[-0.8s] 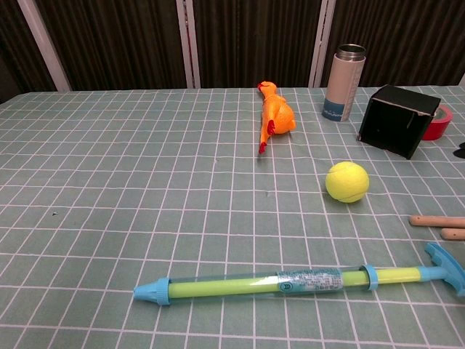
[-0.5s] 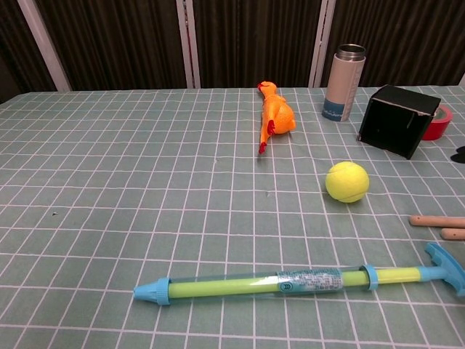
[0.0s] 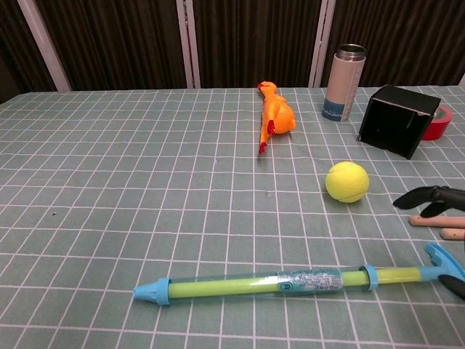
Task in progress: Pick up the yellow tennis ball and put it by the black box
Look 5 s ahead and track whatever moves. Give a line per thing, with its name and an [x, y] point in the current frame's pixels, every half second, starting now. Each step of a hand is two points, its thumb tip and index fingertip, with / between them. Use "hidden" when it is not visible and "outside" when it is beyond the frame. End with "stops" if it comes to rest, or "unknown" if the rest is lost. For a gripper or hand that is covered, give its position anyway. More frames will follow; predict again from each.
yellow tennis ball: [347, 182] [347, 182] [347, 182] [347, 182] [346, 168] [348, 165] [352, 165] [360, 157] [365, 147] [372, 139] [380, 131]
green and blue water squirter: [301, 282] [301, 282] [301, 282] [301, 282] [300, 282] [299, 278] [298, 273] [298, 269] [302, 265] stops
wooden stick: [437, 221] [437, 221] [437, 221] [437, 221] [437, 221] [437, 221] [437, 221] [437, 219] [435, 211] [434, 206] [433, 203]
black and silver robot hand: [439, 278]/[393, 204] [373, 260]/[336, 214] [333, 231]/[306, 195] [328, 218]/[305, 186] [345, 209]/[322, 182] [350, 194]/[328, 168] [352, 180]/[331, 155] [358, 170]/[338, 146] [362, 159]/[345, 135] [364, 151]/[349, 125] [368, 145]/[355, 118]

